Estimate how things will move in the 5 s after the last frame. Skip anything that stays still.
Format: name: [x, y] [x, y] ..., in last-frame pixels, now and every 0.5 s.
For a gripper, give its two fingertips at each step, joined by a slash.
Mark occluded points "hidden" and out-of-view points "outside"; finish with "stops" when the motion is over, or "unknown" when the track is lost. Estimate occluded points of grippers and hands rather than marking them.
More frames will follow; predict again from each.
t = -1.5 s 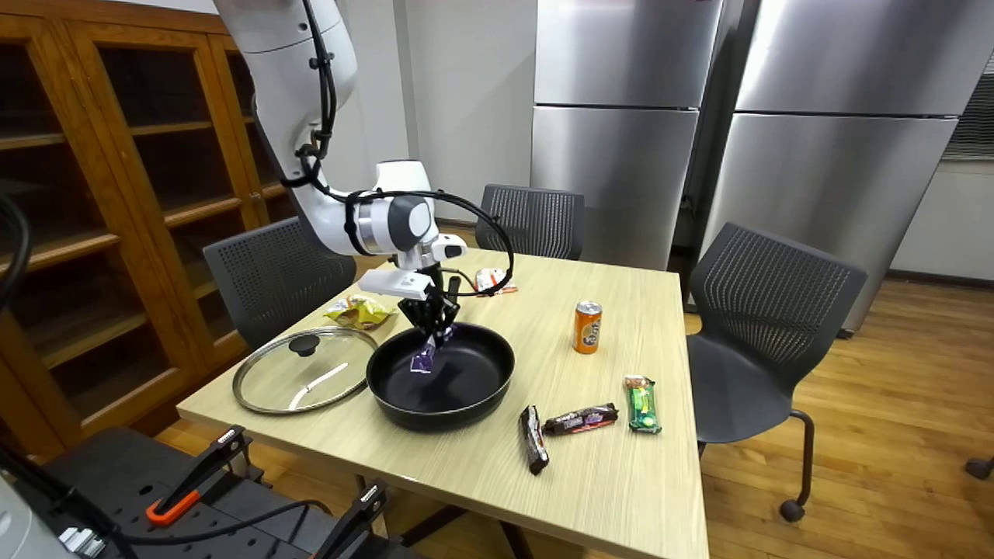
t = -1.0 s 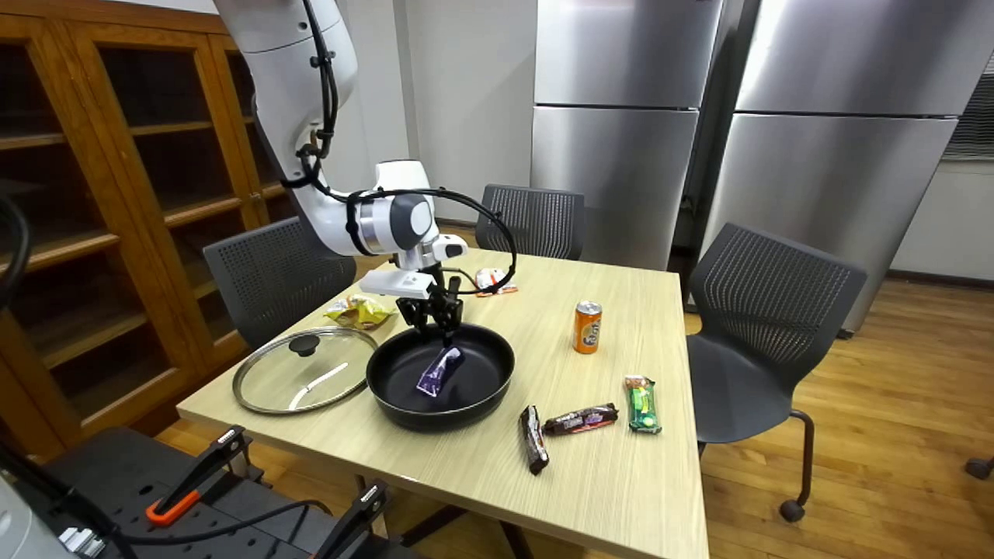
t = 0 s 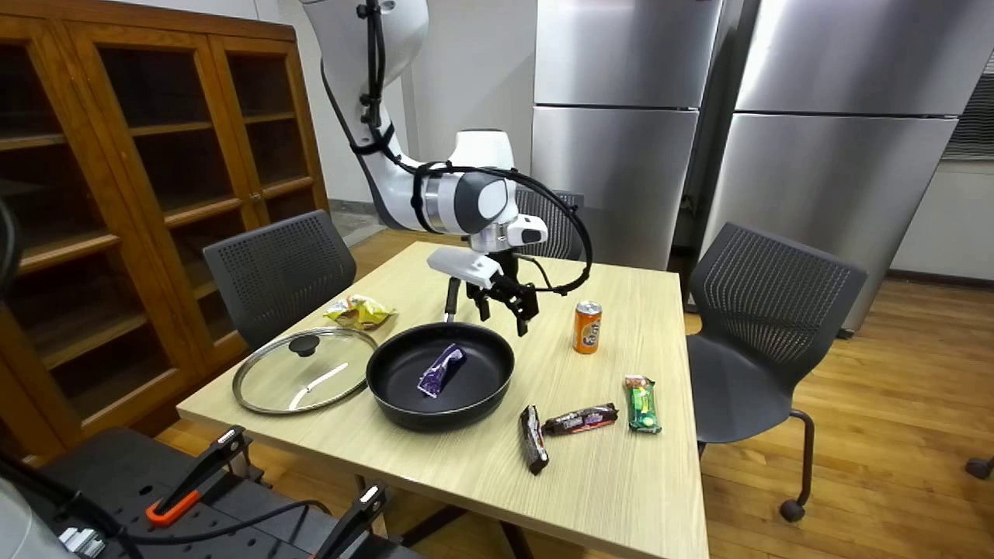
gripper: [521, 332]/[485, 320] [563, 344]/[527, 326] [606, 356]/[569, 334] [640, 376]/[600, 353] [660, 389]/[618, 367] [660, 392]/[618, 370] [656, 397]/[615, 376] [664, 397]/[620, 379] [669, 403]/[623, 388] [666, 410]/[620, 396] [662, 409]/[626, 399]

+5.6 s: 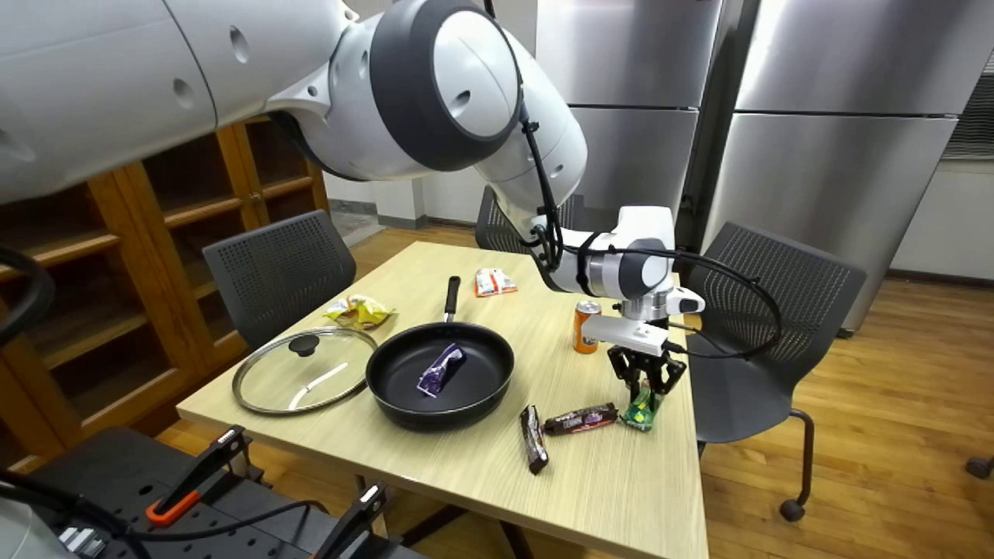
green snack bar: [643, 404] [646, 399] [645, 382] [625, 378] [606, 373] [586, 366] [561, 350] [534, 338] [504, 334] [482, 340] [467, 362]
gripper: [654, 409]/[637, 404] [657, 406]/[640, 401] [655, 388]/[638, 383] [634, 372]/[618, 369] [619, 371]/[602, 368] [595, 369]/[579, 367] [571, 351]/[554, 350] [545, 340]/[528, 341] [515, 335]/[499, 338] [485, 339]/[469, 342] [481, 342]/[457, 348]

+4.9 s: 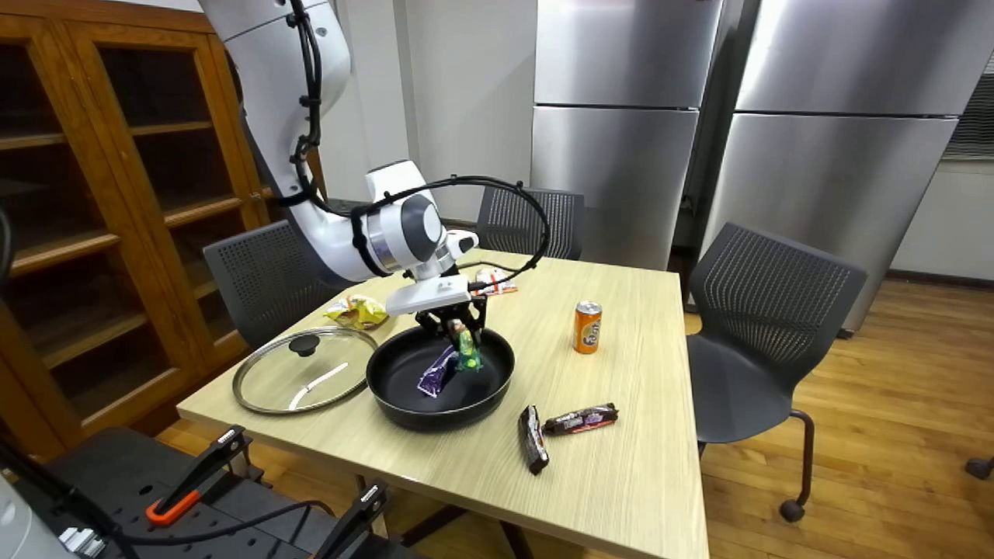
green snack bar: [466, 345] [467, 371] stops
brown and red candy bar: [581, 419] [581, 419] [581, 419] [581, 419] [581, 419] [581, 419] [581, 419] [581, 419] [580, 418] [578, 411] [571, 391]
gripper: [477, 343]/[459, 348] [506, 338]/[464, 347] [556, 342]/[511, 345] [582, 353]/[537, 344] [590, 370]/[547, 353] [593, 400]/[557, 375] [597, 417]/[566, 389] [596, 426]/[569, 400] [589, 421]/[580, 411] [590, 415]/[586, 411] [596, 396]/[592, 392]

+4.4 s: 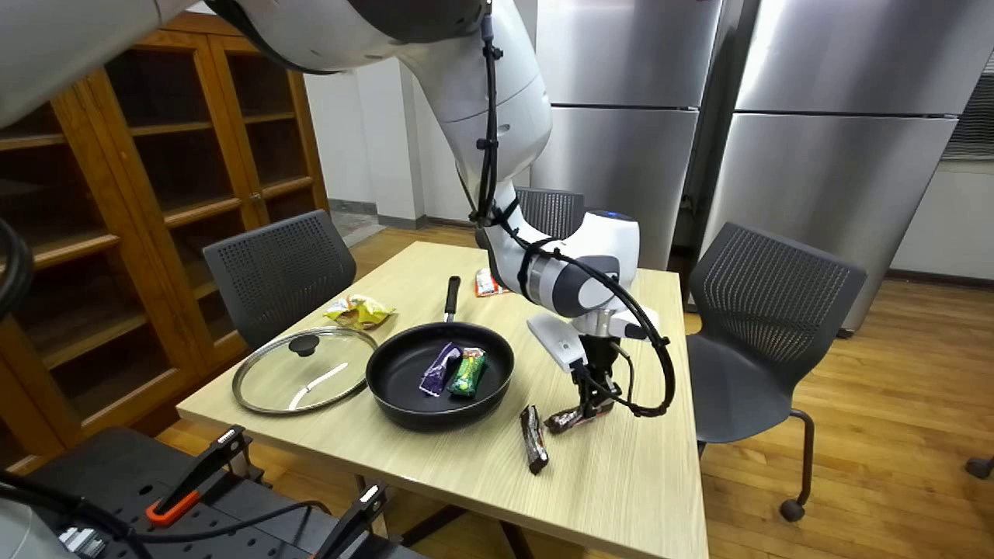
brown and red candy bar: [579, 415] [572, 395] [565, 376] [555, 358] [533, 349] [510, 350] [480, 358] [474, 374] [478, 384] stops
gripper: [589, 417]/[585, 412] [595, 401]/[591, 397] [587, 379]/[583, 375] [564, 359]/[559, 356] [542, 347]/[537, 345] [517, 348]/[513, 346] [486, 353]/[481, 351] [478, 358]/[465, 357] [501, 354]/[464, 351] [532, 363]/[489, 358] [564, 377]/[516, 373]

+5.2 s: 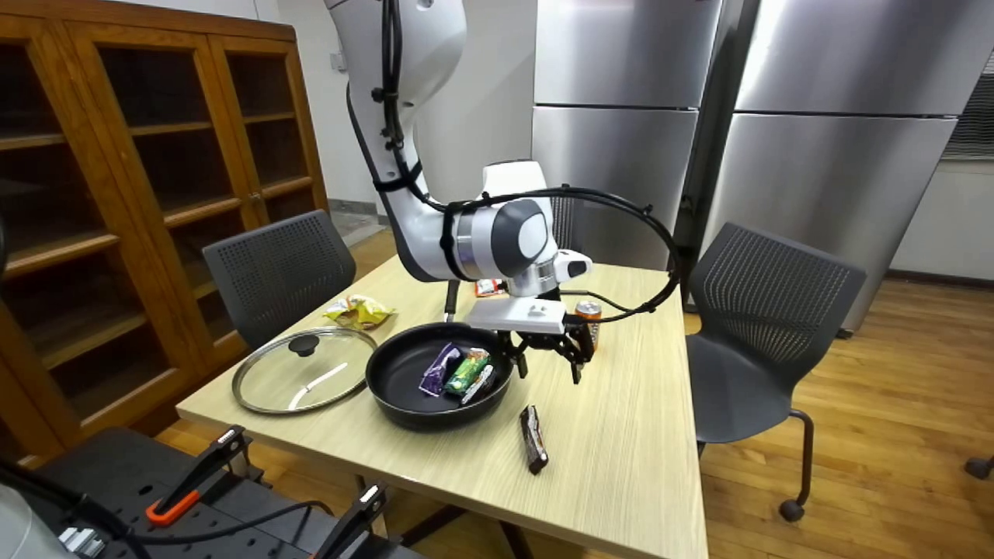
dark brown candy bar: [533, 439] [533, 439] [533, 439] [533, 439] [533, 439] [533, 437] [533, 433] [535, 416] [493, 374] [447, 350] [422, 340]
gripper: [575, 379]/[525, 377] [573, 383]/[523, 380] [568, 401]/[517, 399] [563, 423]/[510, 426] [556, 430]/[505, 436] [543, 438]/[521, 440] [541, 434]/[534, 435] [541, 412]/[535, 413] [500, 370]/[494, 372] [455, 349]/[449, 350] [427, 340]/[421, 341]

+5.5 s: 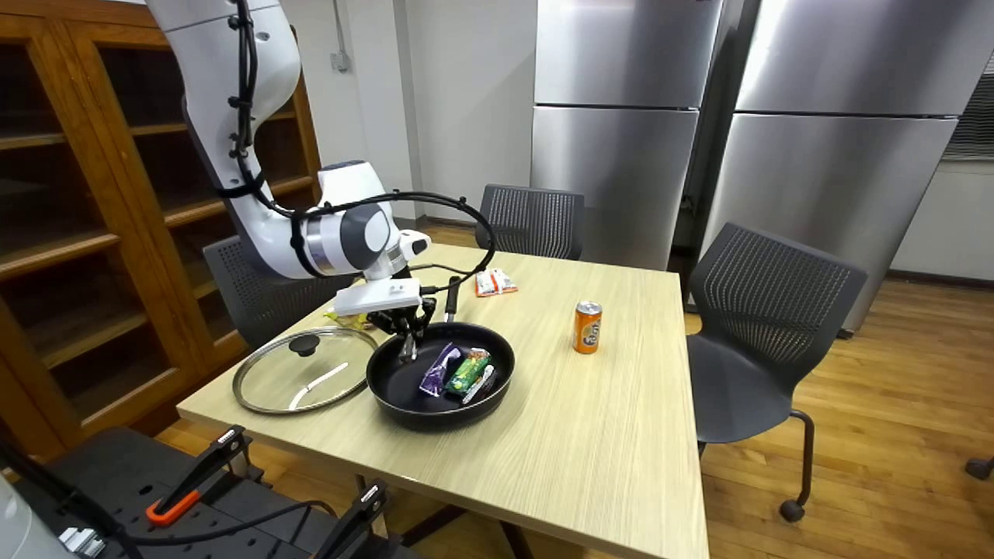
dark brown candy bar: [410, 342] [412, 352] [415, 363] stops
gripper: [418, 343]/[413, 344] [422, 355]/[416, 356] [431, 357]/[403, 362] [427, 349]/[384, 358] [409, 337]/[365, 346] [388, 328]/[344, 340] [348, 329]/[302, 342] [323, 331]/[276, 346] [326, 331]/[281, 347] [332, 336]/[288, 351] [327, 341]/[294, 352]

